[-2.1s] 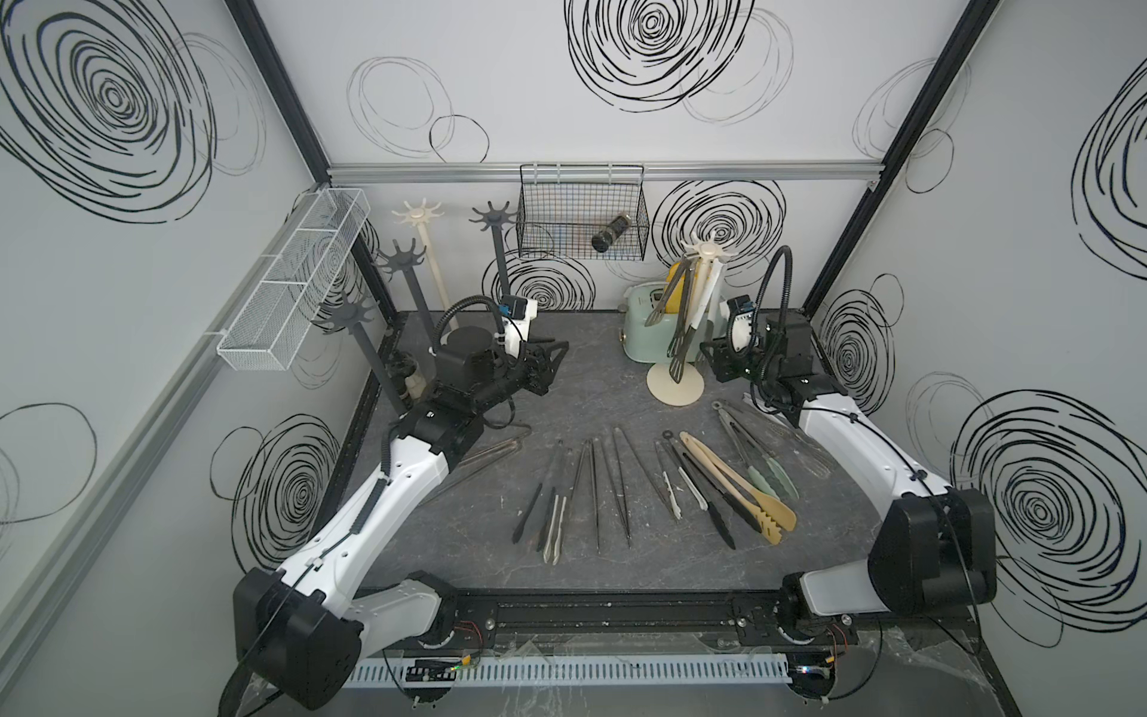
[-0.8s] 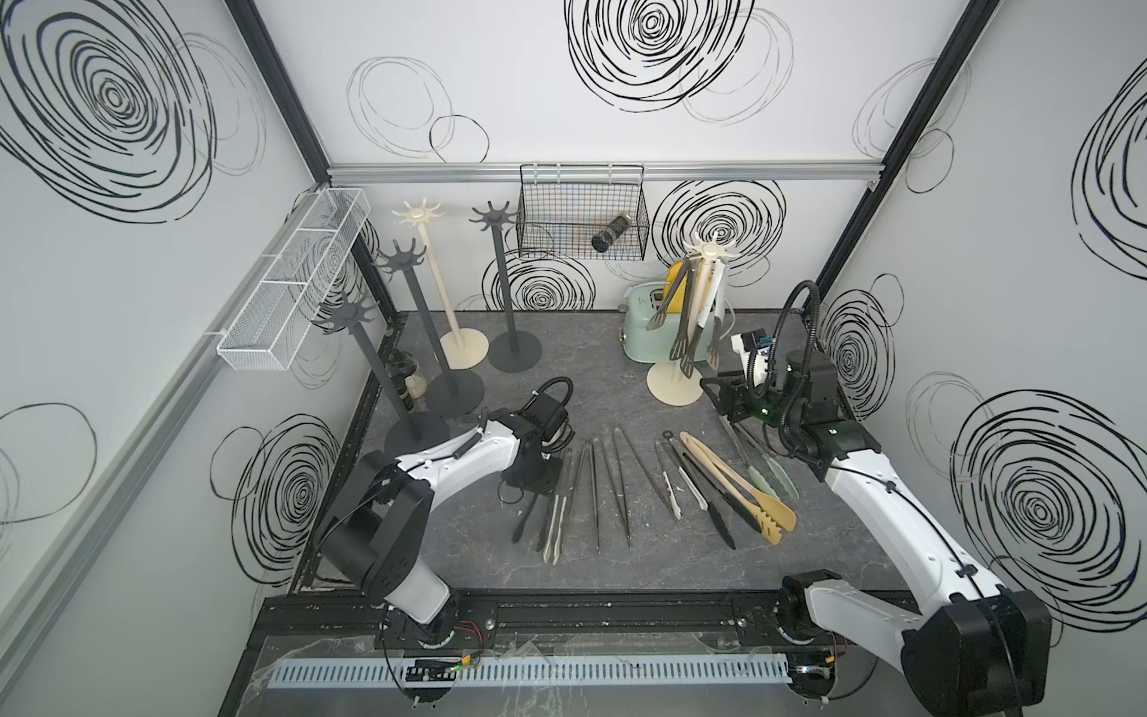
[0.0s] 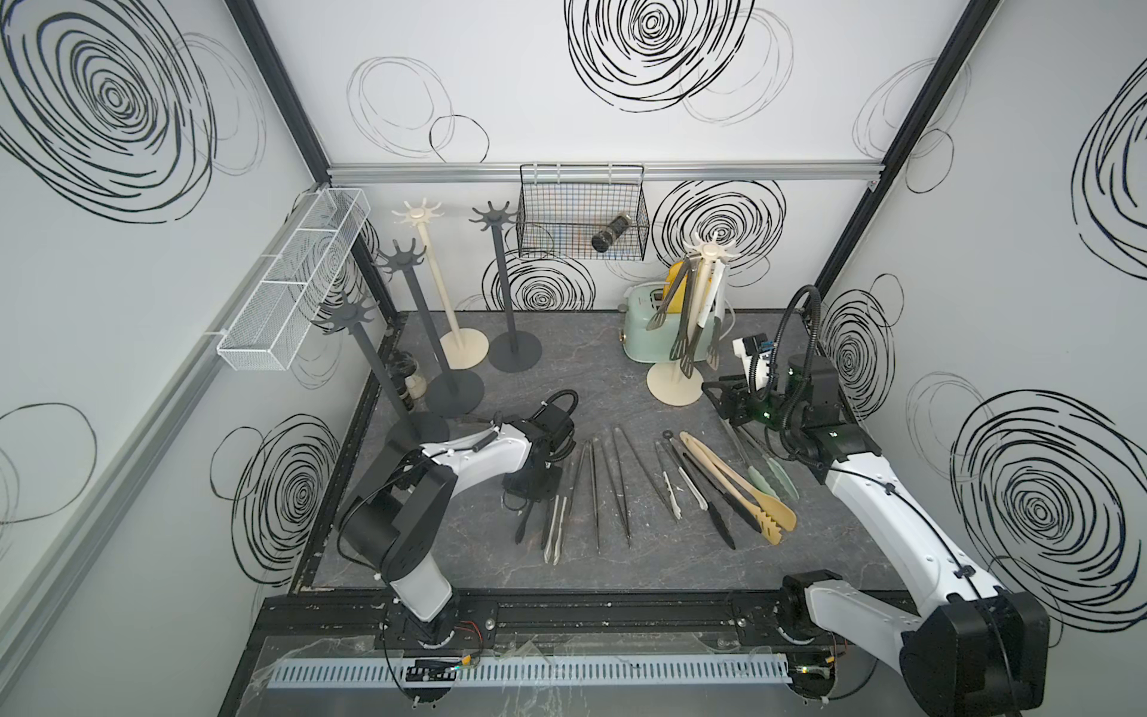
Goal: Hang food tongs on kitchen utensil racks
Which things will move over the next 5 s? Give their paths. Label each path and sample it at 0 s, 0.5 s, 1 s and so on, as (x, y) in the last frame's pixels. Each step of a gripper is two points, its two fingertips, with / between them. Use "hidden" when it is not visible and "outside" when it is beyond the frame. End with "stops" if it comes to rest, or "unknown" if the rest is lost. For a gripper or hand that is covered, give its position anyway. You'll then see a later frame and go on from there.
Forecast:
black-tipped tongs: (541, 498) (571, 426) (668, 358) (696, 324) (702, 311) (705, 301) (701, 301) (700, 302) (696, 306) (692, 311) (687, 314)
robot's left gripper: (534, 495)/(538, 496) (567, 419)/(570, 420) (667, 347)/(671, 349) (688, 313)/(692, 315) (690, 305)/(693, 307) (694, 308)/(698, 309) (689, 301)/(693, 303) (692, 303)/(695, 304) (691, 313)/(694, 315) (690, 319)/(695, 321) (689, 329)/(697, 333)

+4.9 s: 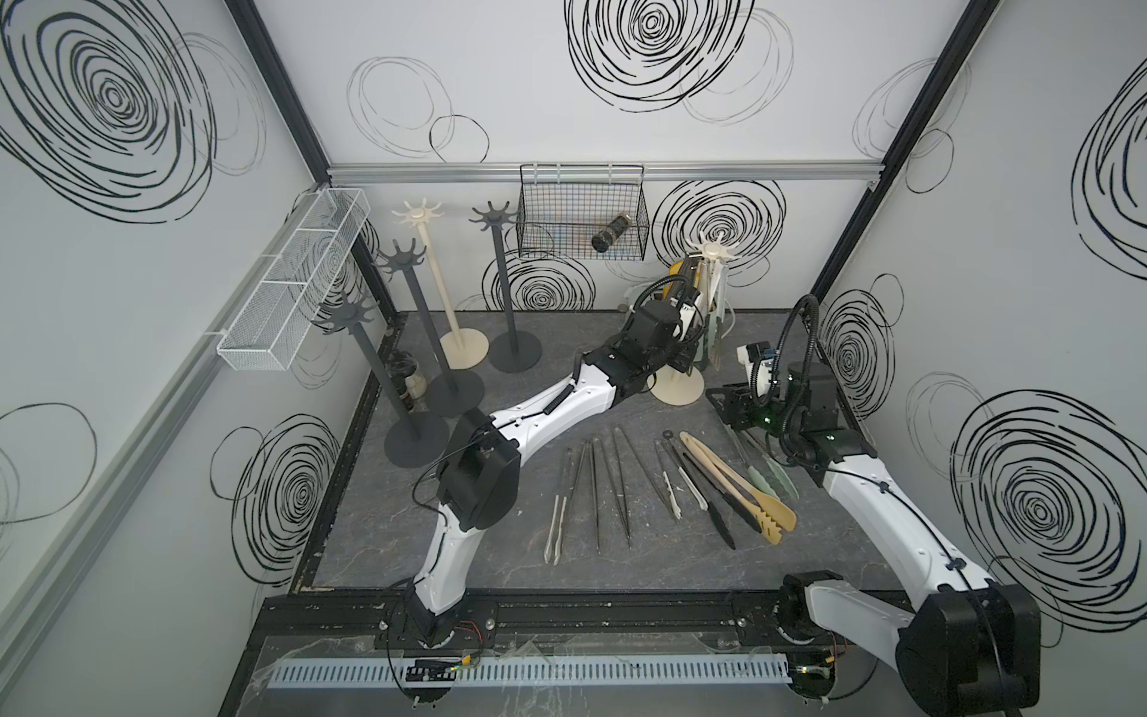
dark grey utensil rack: (507, 301) (507, 301) (507, 301) (507, 301) (507, 301) (514, 310) (523, 321) (557, 341) (605, 348) (622, 340) (623, 337)
robot's left gripper: (689, 328)/(697, 332) (665, 351)/(679, 359) (547, 330)/(574, 333) (494, 307)/(527, 306) (490, 283)/(520, 285) (506, 271)/(519, 272) (510, 278)/(517, 279) (561, 311)/(569, 313) (621, 317)/(629, 320) (631, 306)/(639, 309) (629, 302)/(641, 307)

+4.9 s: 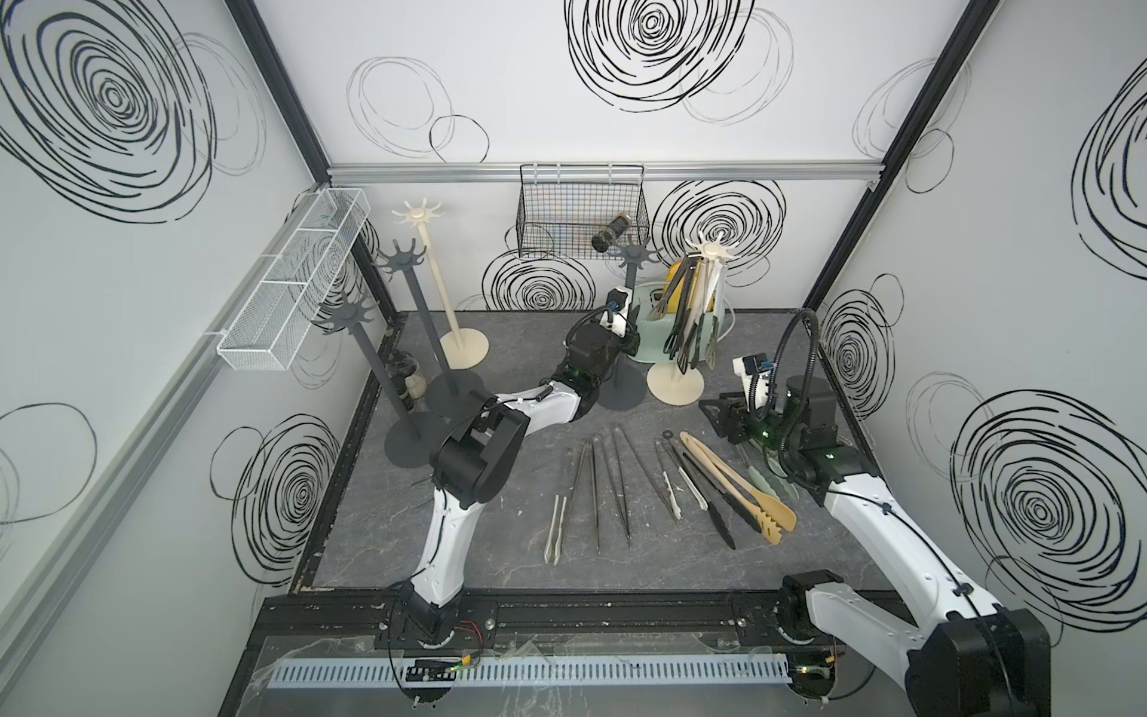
white-handled tongs: hidden hidden hidden (785, 421) (785, 421) (785, 421) (785, 421) (790, 413) (797, 400) (805, 386) (750, 361)
robot's left gripper: (631, 303)/(639, 306) (615, 312)/(640, 322) (578, 330)/(608, 341) (561, 356)/(587, 361) (574, 398)/(592, 401) (577, 400)/(594, 403) stops
robot's right gripper: (699, 404)/(718, 397) (701, 402)/(721, 397) (742, 390)/(763, 391) (784, 377)/(808, 374) (792, 416)/(809, 406) (790, 419)/(804, 408) (787, 419)/(800, 407) (784, 419)/(794, 410) (794, 406)/(796, 405) (808, 395)/(809, 394) (847, 300)/(850, 299)

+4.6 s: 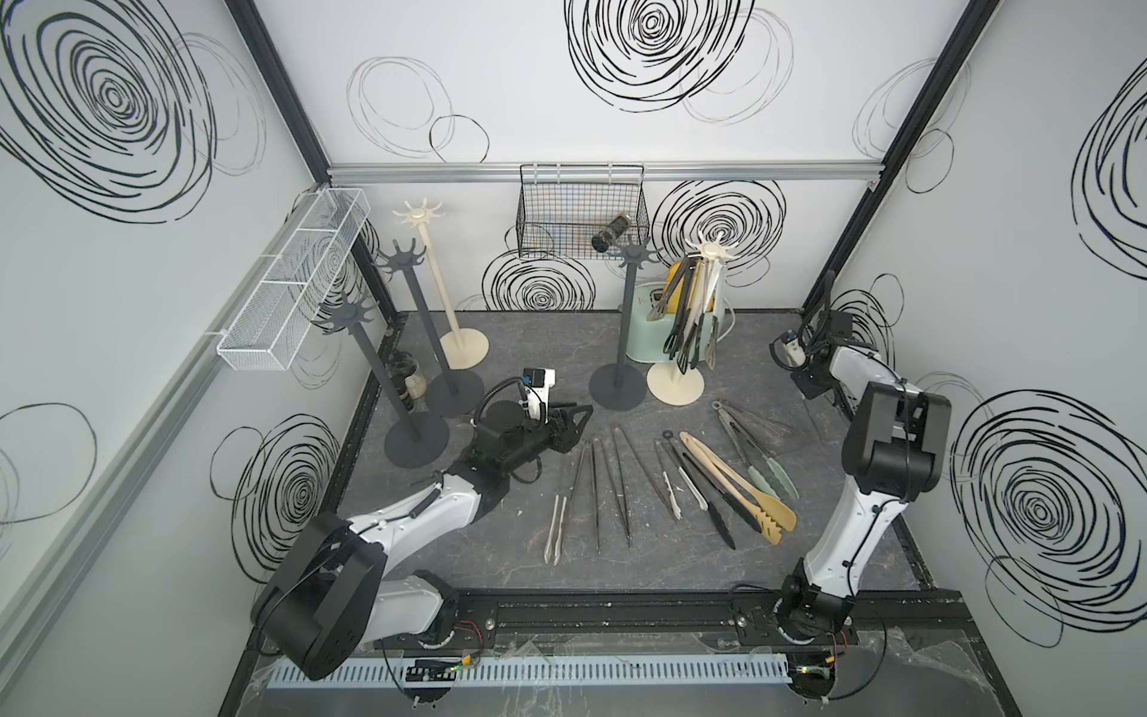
white-handled tongs: (806, 384) (736, 356) (665, 328) (661, 312) (670, 301) (665, 299) (654, 303) (660, 299) (667, 290) stops
robot's right gripper: (815, 383)/(816, 383) (836, 291)/(839, 290) (674, 310)/(675, 309) (666, 297)/(668, 296) (675, 286)/(676, 285) (667, 285)/(668, 284) (656, 287)/(657, 286) (663, 282)/(664, 281) (670, 273)/(672, 273) (659, 280)/(660, 280) (668, 278)/(669, 277)

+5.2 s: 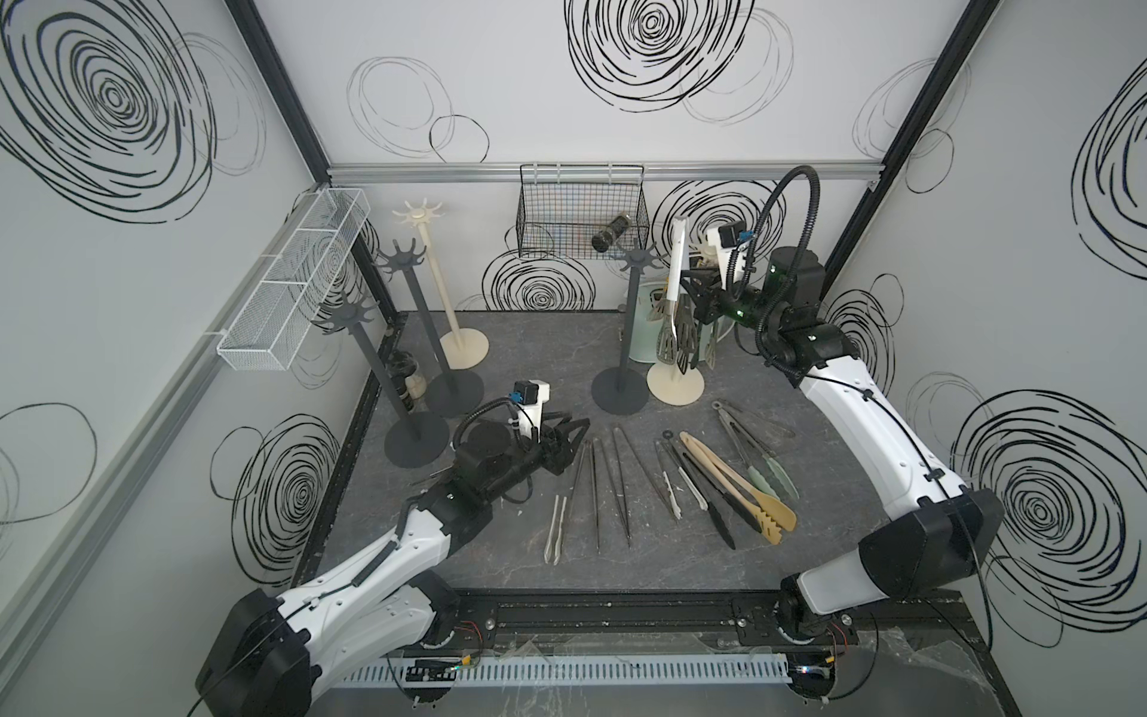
white-handled tongs: (672, 290) (660, 299) (650, 307) stops
robot's left gripper: (571, 414)/(588, 422) (571, 416)/(588, 423) (572, 415)/(589, 422) (573, 416)/(590, 424) (573, 418)/(590, 427) (571, 421)/(589, 428) (533, 416)/(557, 419) (481, 446)/(509, 441) (462, 465)/(492, 465) (476, 471)/(502, 473) (529, 456)/(548, 461)
robot's right gripper: (678, 274)/(679, 273) (668, 282)/(670, 281) (655, 291)/(656, 290) (650, 308)/(651, 308) (650, 309)/(653, 308) (649, 338)/(657, 335) (656, 359)/(669, 352) (662, 392)/(675, 384) (673, 406)/(687, 396) (680, 414)/(694, 404) (685, 414)/(700, 405)

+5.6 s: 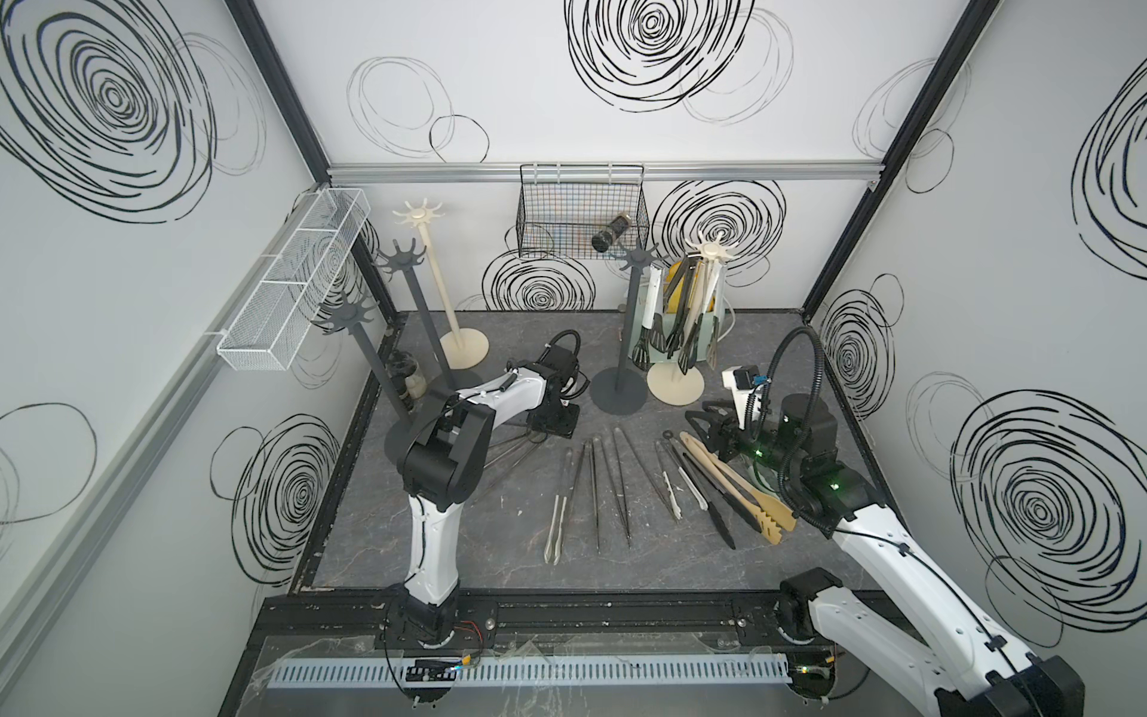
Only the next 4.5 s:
slim steel tongs: (509, 452) (506, 455) (510, 457) (531, 459) (562, 366) (589, 317) (608, 306) (611, 308) (611, 316) (612, 319)
robot's left gripper: (553, 430)/(572, 435) (517, 464)/(534, 468) (523, 464)/(529, 465) (545, 456)/(547, 457) (575, 353)/(576, 354) (605, 315)/(606, 316) (621, 311)/(622, 311) (623, 314)/(625, 315) (623, 325)/(624, 326) (625, 328)/(629, 331)
robot's right gripper: (686, 414)/(701, 405) (684, 416)/(699, 407) (685, 416)/(700, 408) (690, 412)/(705, 404) (699, 400)/(714, 393) stops

